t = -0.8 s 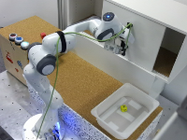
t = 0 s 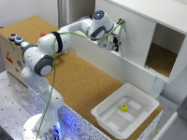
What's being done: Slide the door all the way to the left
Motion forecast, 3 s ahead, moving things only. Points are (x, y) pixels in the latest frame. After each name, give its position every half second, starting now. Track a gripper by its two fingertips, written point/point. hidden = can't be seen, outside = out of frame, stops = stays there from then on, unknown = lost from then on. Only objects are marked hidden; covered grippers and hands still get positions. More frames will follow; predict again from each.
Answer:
white sliding door with black handle: (122, 31) (115, 27) (107, 24) (99, 20) (93, 16) stops
gripper: (117, 37)/(114, 36) (115, 35)/(112, 34) (103, 29)/(101, 28) (95, 25)/(93, 25) (88, 22)/(86, 21) (87, 22)/(85, 21) (84, 23)/(77, 20)

